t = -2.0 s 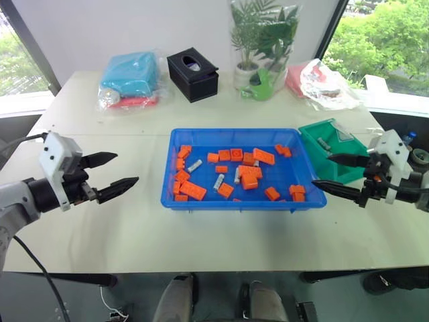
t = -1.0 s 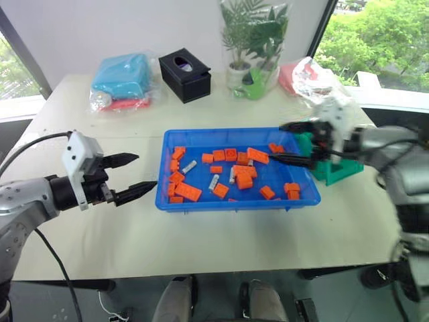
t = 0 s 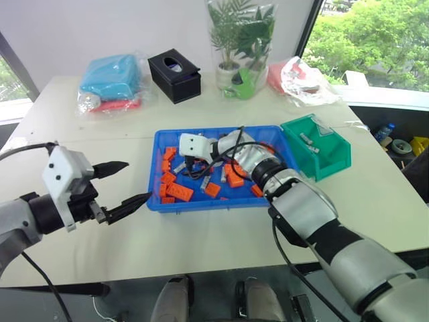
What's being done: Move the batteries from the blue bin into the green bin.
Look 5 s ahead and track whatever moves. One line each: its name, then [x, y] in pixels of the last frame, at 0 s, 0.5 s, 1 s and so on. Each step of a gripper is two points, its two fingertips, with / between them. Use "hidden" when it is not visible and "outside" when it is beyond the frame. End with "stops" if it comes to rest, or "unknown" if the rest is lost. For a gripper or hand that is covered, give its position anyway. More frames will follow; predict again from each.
grey battery: [180, 167] [180, 168] [180, 171] [180, 171] [223, 121] [302, 142] hidden hidden hidden hidden hidden
grey battery: [205, 182] [205, 182] [205, 182] [205, 182] [210, 182] [209, 182] [206, 182] [207, 182] [208, 181] [204, 187] [204, 191]
left gripper: [129, 164]/[153, 193] [113, 164]/[135, 188] [122, 158]/[143, 185] [123, 156]/[145, 182] [156, 167]/[170, 195] [171, 155]/[185, 181] [172, 156]/[186, 182] [163, 159]/[177, 187] [160, 160]/[174, 188] [160, 155]/[175, 183] [162, 151]/[176, 179]
right gripper: [182, 158]/[182, 174] [180, 161]/[179, 180] [183, 168]/[184, 175] [184, 168]/[184, 175] [225, 121]/[223, 127] [303, 137]/[303, 141] [282, 134]/[265, 146] [216, 168]/[211, 174] [204, 178]/[200, 182] [200, 178]/[196, 182] [204, 177]/[202, 180]

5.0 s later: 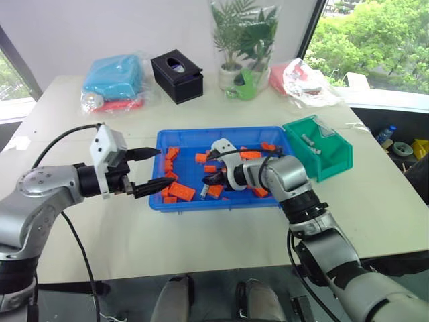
grey battery: [204, 191] [204, 190] [204, 188] [205, 190] [223, 177] [280, 123] hidden hidden hidden hidden hidden
grey battery: hidden hidden hidden hidden hidden [247, 159] [244, 159] [242, 159] [239, 158] hidden hidden
long orange brick: hidden hidden hidden hidden hidden [245, 170] [241, 169] [239, 169] [236, 168] [237, 168] [245, 164]
right gripper: [204, 177]/[202, 180] [203, 175]/[200, 191] [203, 178]/[200, 200] [203, 184]/[199, 199] [222, 175]/[219, 181] [282, 120]/[278, 125] [273, 122]/[259, 134] [250, 141]/[235, 160] [238, 151]/[231, 176] [234, 156]/[232, 176] [245, 154]/[241, 167]

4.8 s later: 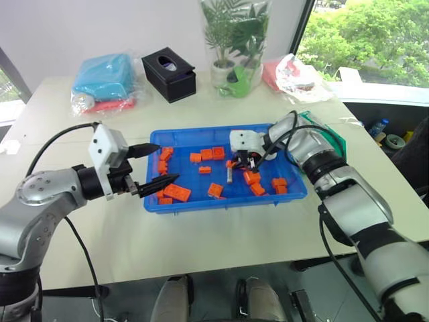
grey battery: [229, 175] [231, 175] [232, 175] [229, 175] [226, 173] [268, 152] [300, 135] hidden hidden hidden [301, 141]
long orange brick: [237, 165] [257, 164] [257, 163] hidden hidden hidden [257, 164] [258, 164] [258, 165] hidden hidden
left gripper: [161, 146]/[180, 175] [167, 142]/[184, 171] [169, 146]/[185, 176] [169, 146]/[186, 175] [170, 146]/[186, 175] [173, 146]/[189, 175] [175, 145]/[191, 175] [173, 145]/[190, 175] [172, 144]/[188, 174] stops
right gripper: [233, 158]/[231, 168] [261, 149]/[256, 165] [240, 170]/[234, 176] [228, 176]/[223, 180] [227, 174]/[223, 178] [270, 150]/[268, 154] [294, 134]/[291, 138] [262, 139]/[259, 142] [230, 144]/[227, 147] [227, 147]/[224, 150] [224, 150]/[221, 154]

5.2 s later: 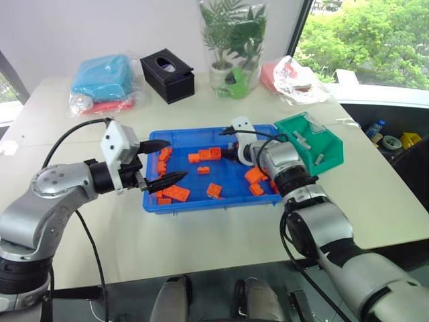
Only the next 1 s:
grey battery: [230, 150] [233, 151] [316, 138]
right gripper: [224, 151]/[221, 154] [233, 150]/[231, 154] [314, 135]/[311, 138]

